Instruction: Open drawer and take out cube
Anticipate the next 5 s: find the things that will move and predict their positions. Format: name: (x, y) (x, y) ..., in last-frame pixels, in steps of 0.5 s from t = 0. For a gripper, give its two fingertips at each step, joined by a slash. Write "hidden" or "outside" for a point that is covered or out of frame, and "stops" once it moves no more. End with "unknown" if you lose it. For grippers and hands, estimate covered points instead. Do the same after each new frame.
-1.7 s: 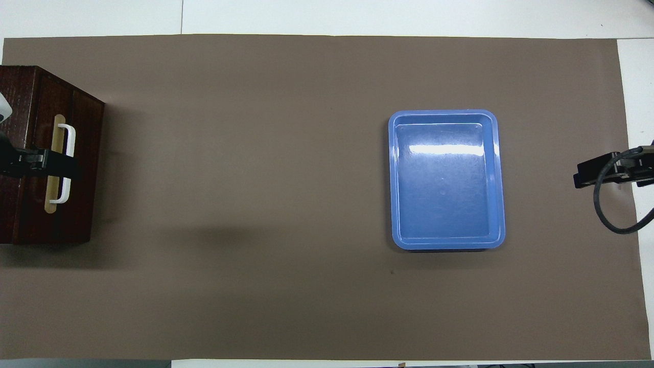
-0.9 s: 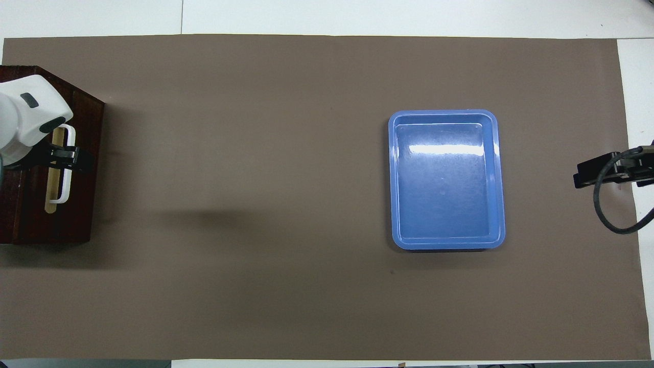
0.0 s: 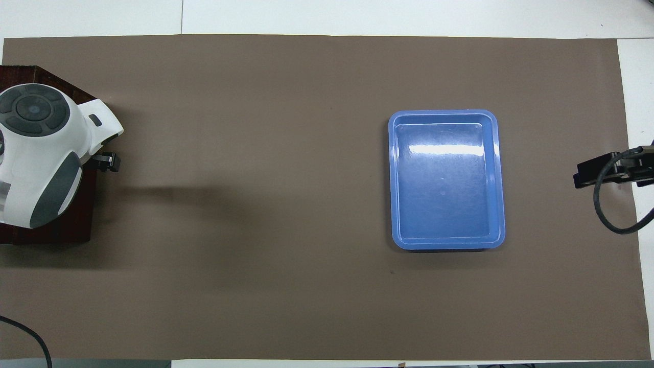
wooden drawer with white handle: (22, 159) (22, 159) (22, 159) (37, 159) (60, 159) (69, 159) stops
yellow cube: hidden hidden hidden (52, 155) (65, 156) (76, 156) hidden (76, 156) stops
robot's left gripper: (104, 163)/(54, 156) (105, 165)/(57, 157) (113, 168)/(67, 160) (133, 166)/(88, 155) (160, 169)/(118, 156) (164, 170)/(121, 157) (143, 145)/(91, 144) (74, 130)/(24, 153) (68, 127)/(39, 169) (55, 129)/(42, 175) (66, 126)/(61, 168)

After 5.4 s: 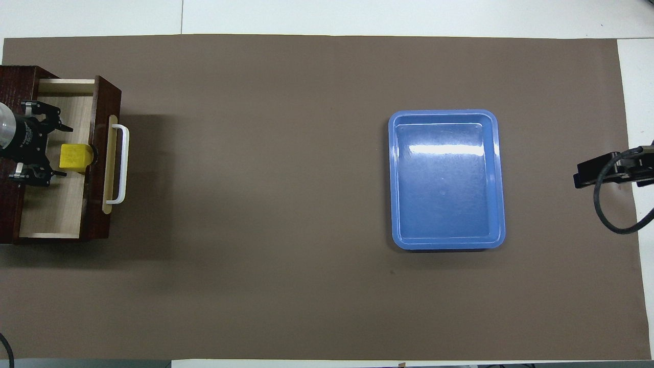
yellow cube: (76, 156) (76, 156) (76, 156) (70, 153) (64, 142) (146, 132) (228, 147) (246, 153) stops
robot's left gripper: (67, 128)/(62, 169) (66, 130)/(62, 171) (67, 133)/(63, 171) (70, 140)/(68, 164) (36, 121)/(33, 148) (142, 117)/(145, 144) (219, 132)/(221, 159) (235, 137)/(236, 164) stops
robot's right gripper: (637, 179)/(579, 181) (637, 182)/(579, 183) (637, 185)/(579, 186) (635, 187)/(578, 188) (635, 187)/(577, 189) (574, 199)/(528, 184) (458, 200)/(434, 161) (364, 194)/(353, 153) (298, 185)/(293, 144) (266, 176)/(263, 132) (251, 184)/(248, 140)

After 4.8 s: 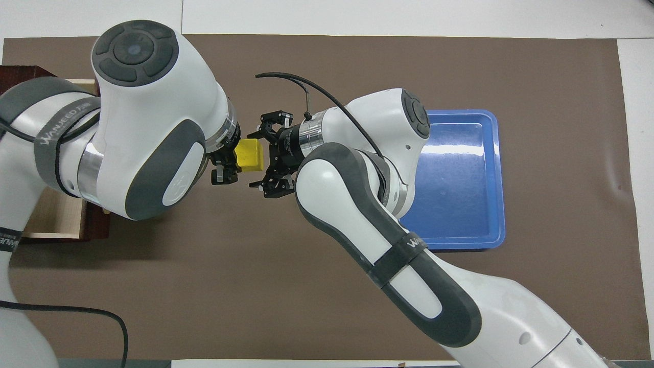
wooden drawer with white handle: (69, 159) (69, 159) (69, 159) (69, 159) (69, 159) (69, 159) (69, 159) (67, 160) (51, 160) (30, 159) (23, 159)
yellow cube: (247, 154) (248, 154) (249, 153) (249, 152) (270, 141) (309, 120) (378, 118) (419, 161) (427, 192) (424, 202) (420, 207)
robot's left gripper: (236, 139)/(237, 165) (236, 139)/(237, 166) (237, 138)/(238, 165) (237, 138)/(238, 165) (234, 127)/(235, 172) (208, 132)/(207, 177) (150, 136)/(145, 179) (112, 135)/(103, 177) (86, 135)/(74, 177) (54, 135)/(39, 177) (52, 129)/(38, 171)
robot's right gripper: (252, 183)/(250, 139) (250, 182)/(248, 139) (246, 170)/(246, 144) (247, 170)/(246, 143) (250, 166)/(249, 140) (323, 130)/(324, 105) (393, 134)/(393, 111) (423, 181)/(420, 160) (421, 209)/(417, 188) (418, 217)/(415, 196) (415, 221)/(411, 200)

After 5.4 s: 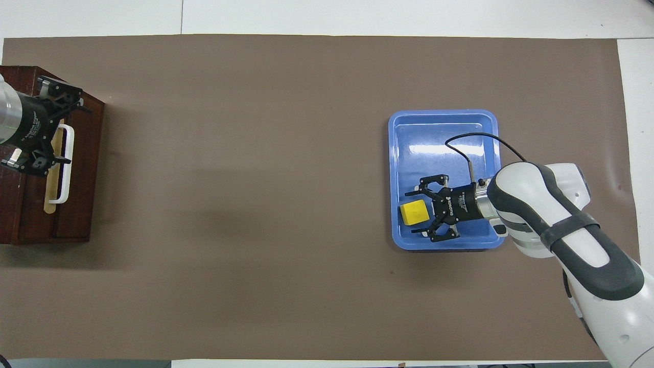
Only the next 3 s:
robot's left gripper: (85, 109)/(66, 155) (94, 141)/(44, 167) (84, 166)/(31, 181) (94, 173)/(40, 178) (97, 175)/(43, 179) (88, 175)/(34, 180) (88, 175)/(34, 180)
robot's right gripper: (410, 229)/(405, 197) (413, 219)/(408, 181) (485, 196)/(464, 155) (583, 160)/(534, 153) (621, 179)/(565, 181) (644, 178)/(588, 180) (643, 177)/(587, 178)

